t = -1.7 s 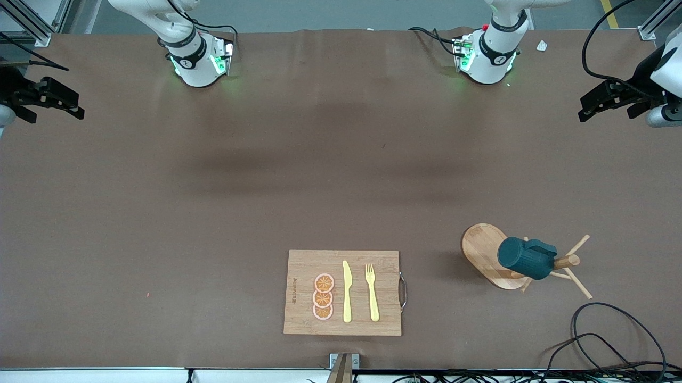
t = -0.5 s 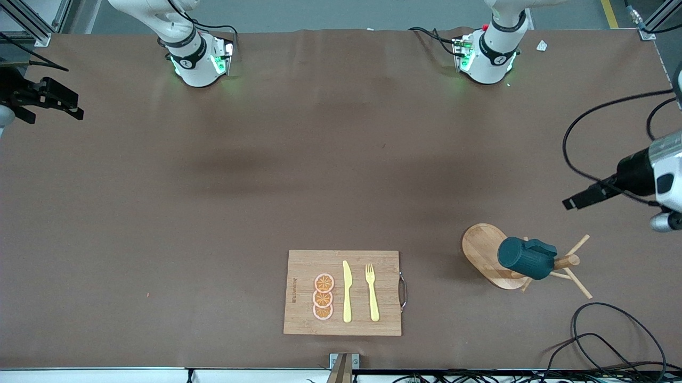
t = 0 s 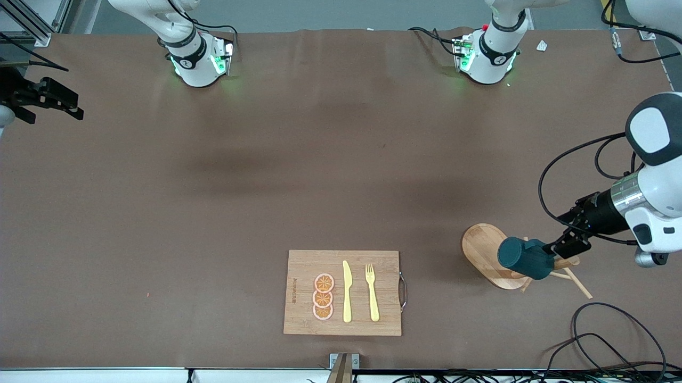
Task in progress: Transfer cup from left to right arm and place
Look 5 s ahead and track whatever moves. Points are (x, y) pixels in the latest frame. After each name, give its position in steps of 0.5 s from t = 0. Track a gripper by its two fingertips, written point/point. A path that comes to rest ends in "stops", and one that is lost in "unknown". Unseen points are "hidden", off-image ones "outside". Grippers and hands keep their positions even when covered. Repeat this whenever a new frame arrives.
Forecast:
dark teal cup: (526, 257) (526, 257) (526, 257) (526, 257) (526, 257) (527, 257) (529, 257) (525, 253) (499, 236) (398, 219) (354, 213)
robot's left gripper: (547, 251)/(559, 223) (545, 271)/(546, 237) (542, 272)/(542, 237) (533, 273)/(533, 238) (526, 272)/(527, 238) (523, 272)/(524, 239) (522, 271)/(523, 242) (528, 270)/(529, 240) (500, 253)/(504, 222) (387, 229)/(404, 206) (319, 213)/(345, 204)

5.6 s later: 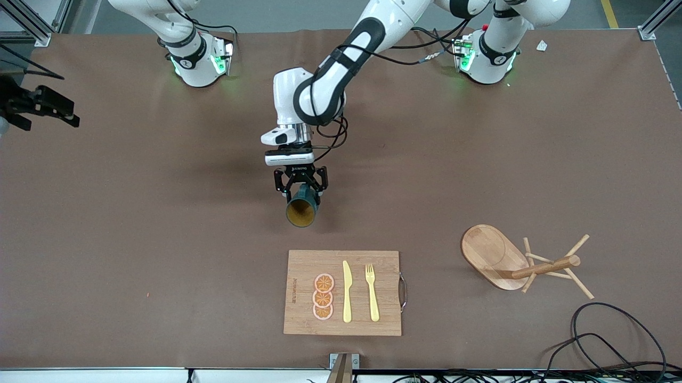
dark teal cup: (303, 205) (288, 190) (276, 179) stops
robot's left gripper: (291, 204)/(317, 203) (274, 196)/(297, 200) (266, 178)/(289, 183) (267, 172)/(292, 178) (273, 151)/(298, 155) (271, 135)/(299, 137) (282, 139)/(313, 134) (347, 183)/(383, 170) (444, 211)/(482, 194) (536, 190)/(578, 173) (588, 156)/(632, 147)
robot's right gripper: (32, 127)/(77, 124) (46, 159)/(88, 156) (79, 191)/(118, 187) (122, 192)/(157, 194) (147, 189)/(181, 193) (171, 189)/(202, 195) (195, 185)/(225, 194) (226, 178)/(253, 189) (248, 168)/(273, 180) (251, 163)/(276, 174) (254, 160)/(278, 170)

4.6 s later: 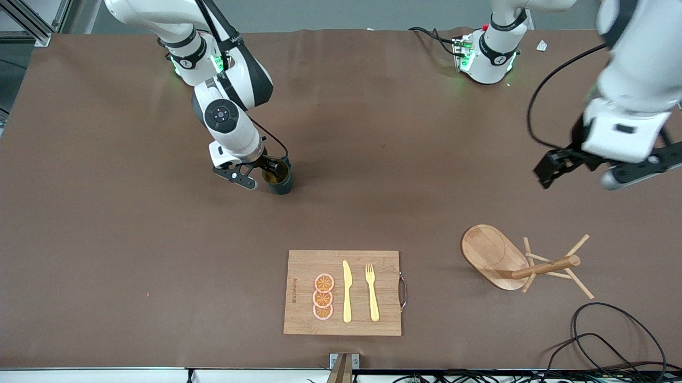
dark teal cup: (278, 176) (278, 176) (276, 176) (274, 176) (267, 177) (229, 187) (188, 194) (166, 199) (156, 202) (152, 205) (152, 205)
robot's left gripper: (544, 185)/(587, 169) (589, 155)/(633, 145) (597, 143)/(642, 134) (589, 140)/(634, 133) (569, 136)/(615, 131) (568, 133)/(613, 128) (568, 133)/(613, 128) (567, 133)/(612, 127) (562, 131)/(608, 126) stops
robot's right gripper: (252, 163)/(277, 173) (254, 161)/(278, 171) (259, 164)/(275, 171) (268, 170)/(269, 170) (255, 177)/(257, 177) (217, 193)/(218, 192) (175, 202)/(176, 201) (151, 210)/(152, 208) (145, 213)/(146, 211) (142, 216)/(143, 215) (137, 224)/(145, 210)

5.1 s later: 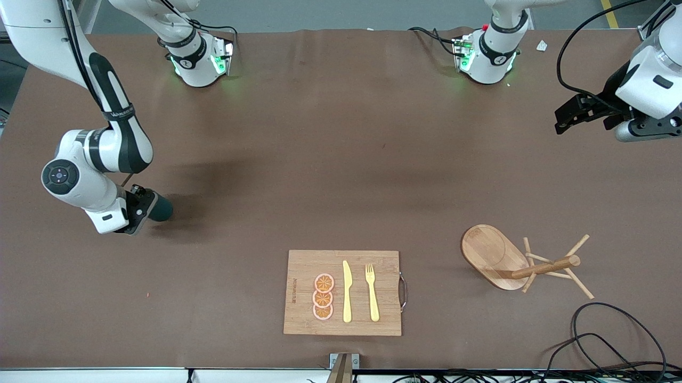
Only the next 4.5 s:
robot's left gripper: (558, 130)/(603, 126) (558, 130)/(603, 126) (558, 131)/(603, 127) (558, 131)/(602, 127) (557, 130)/(603, 129) (560, 137)/(605, 136) (557, 133)/(603, 132) (551, 134)/(597, 134) (546, 133)/(591, 134) (545, 133)/(591, 135)
robot's right gripper: (134, 224)/(145, 207) (120, 215)/(143, 192) (106, 203)/(139, 188) (78, 187)/(116, 178) (29, 169)/(72, 167) (30, 160)/(73, 158) (38, 154)/(80, 151) (42, 144)/(86, 140) (27, 124)/(73, 120) (22, 118)/(68, 115)

